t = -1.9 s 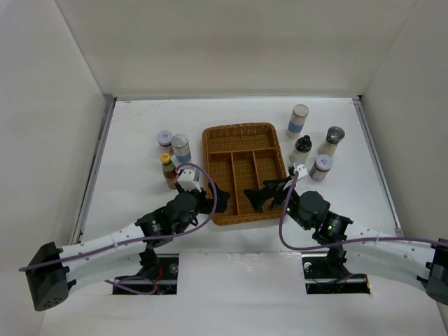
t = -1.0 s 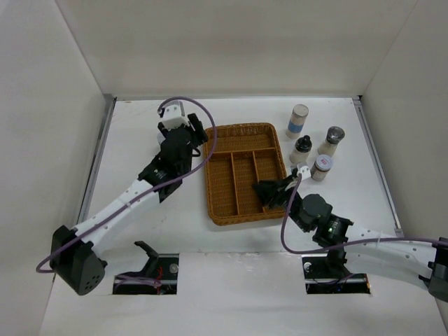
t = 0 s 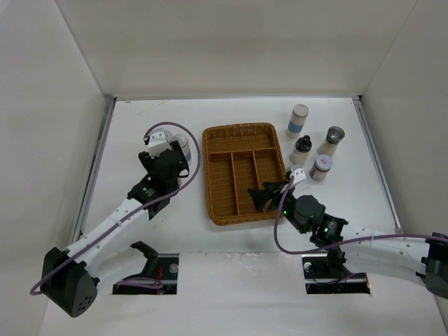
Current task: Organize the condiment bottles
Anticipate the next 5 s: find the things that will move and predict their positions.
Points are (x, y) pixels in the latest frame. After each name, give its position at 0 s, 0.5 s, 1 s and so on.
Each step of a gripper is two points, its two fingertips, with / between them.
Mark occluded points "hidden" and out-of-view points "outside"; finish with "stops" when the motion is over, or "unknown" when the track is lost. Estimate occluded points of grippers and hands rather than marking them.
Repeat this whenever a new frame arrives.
red sauce bottle with yellow cap: (169, 171) hidden (223, 165) hidden (246, 153) stops
robot's left gripper: (158, 160)/(177, 154) (162, 158)/(170, 155) (187, 153)/(197, 152) (238, 139)/(248, 140) (243, 138)/(252, 139) (224, 136)/(249, 137) (167, 137)/(191, 131) (172, 145)/(186, 142) (179, 132)/(196, 128) (211, 127)/(226, 126) (205, 133)/(229, 131)
robot's right gripper: (248, 188)/(262, 183) (248, 188)/(262, 183) (256, 183)/(267, 179) (279, 173)/(284, 173) (279, 174)/(285, 174) (277, 174)/(285, 174) (273, 174)/(289, 174) stops

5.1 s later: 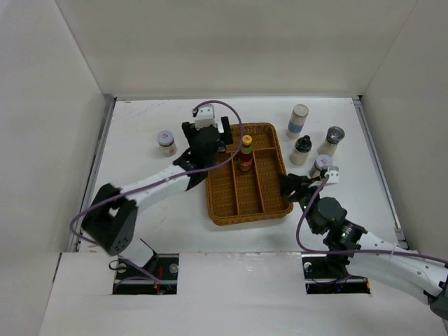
blue-label shaker with silver lid: (297, 121) (297, 121) (297, 121) (297, 121) (289, 121) (265, 122) (265, 134) stops
robot's left gripper: (199, 130)/(225, 127) (191, 175)/(213, 172) (198, 175)/(219, 172) (196, 173)/(216, 170) (197, 173)/(217, 170) (197, 173)/(217, 170) (197, 173)/(217, 170) (197, 173)/(217, 170) (192, 169)/(211, 165) (166, 147)/(186, 136) (157, 142)/(176, 132)
robot's right gripper: (279, 173)/(288, 173) (300, 116)/(317, 122) (290, 111)/(312, 116) (294, 108)/(310, 111) (298, 104)/(313, 107) (260, 99)/(276, 99) (258, 122)/(273, 121) (256, 123)/(277, 122) (291, 122)/(293, 122) (285, 161)/(304, 163) (275, 164)/(294, 164)

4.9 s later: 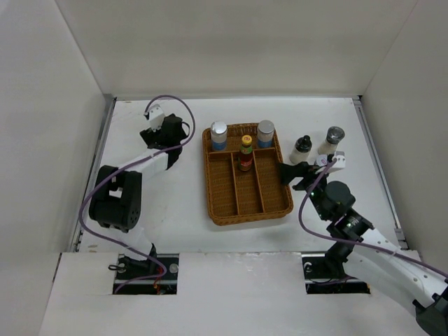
robot's left gripper: (156, 143)/(175, 132) (158, 142)/(172, 136) (186, 146)/(203, 143) (207, 155)/(224, 155) (210, 160)/(227, 160) (200, 156)/(224, 155) (176, 175)/(196, 167) stops
robot's right gripper: (278, 163)/(297, 163) (274, 165)/(293, 165) (275, 164)/(294, 164) (283, 162)/(303, 164) (287, 162)/(308, 166) (310, 159)/(332, 169) (316, 155)/(337, 167) (316, 160)/(330, 167) (298, 153)/(316, 158) (243, 179)/(260, 175) (239, 191)/(256, 187)

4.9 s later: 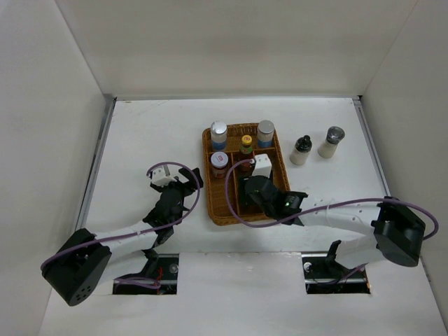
white bottle with black cap: (301, 150) (301, 150) (301, 150) (299, 150) (281, 153) (270, 160) stops
grinder with dark gray top: (331, 142) (331, 142) (331, 142) (331, 142) (331, 142) (331, 142) (331, 142) (331, 142) (325, 143) (288, 167) (278, 191)
robot's left gripper: (177, 176)/(197, 168) (178, 176)/(198, 169) (179, 178)/(199, 170) (180, 179)/(200, 172) (180, 179)/(201, 172) (181, 179)/(202, 172) (183, 178)/(203, 172) (183, 179)/(203, 172) (183, 179)/(204, 172) (185, 177)/(205, 170) (185, 175)/(206, 168)
robot's right gripper: (239, 189)/(256, 185) (250, 166)/(273, 166) (294, 150)/(316, 157) (296, 140)/(311, 145) (278, 142)/(294, 145) (262, 153)/(283, 154) (330, 119)/(352, 133) (326, 129)/(346, 139) (321, 133)/(336, 140) (283, 156)/(300, 157) (268, 182)/(284, 181)

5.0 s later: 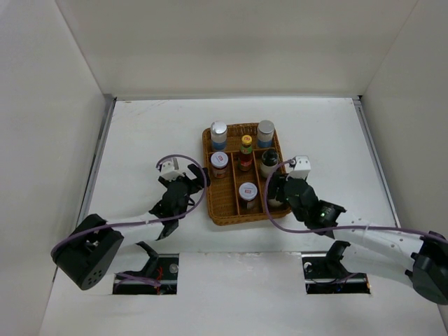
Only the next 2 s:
robot's left gripper: (185, 175)/(206, 168) (183, 176)/(205, 169) (173, 179)/(195, 171) (174, 182)/(197, 174) (178, 177)/(201, 169)
robot's right gripper: (268, 182)/(284, 181) (275, 166)/(297, 169) (313, 152)/(328, 167) (315, 155)/(327, 171) (313, 155)/(325, 171)

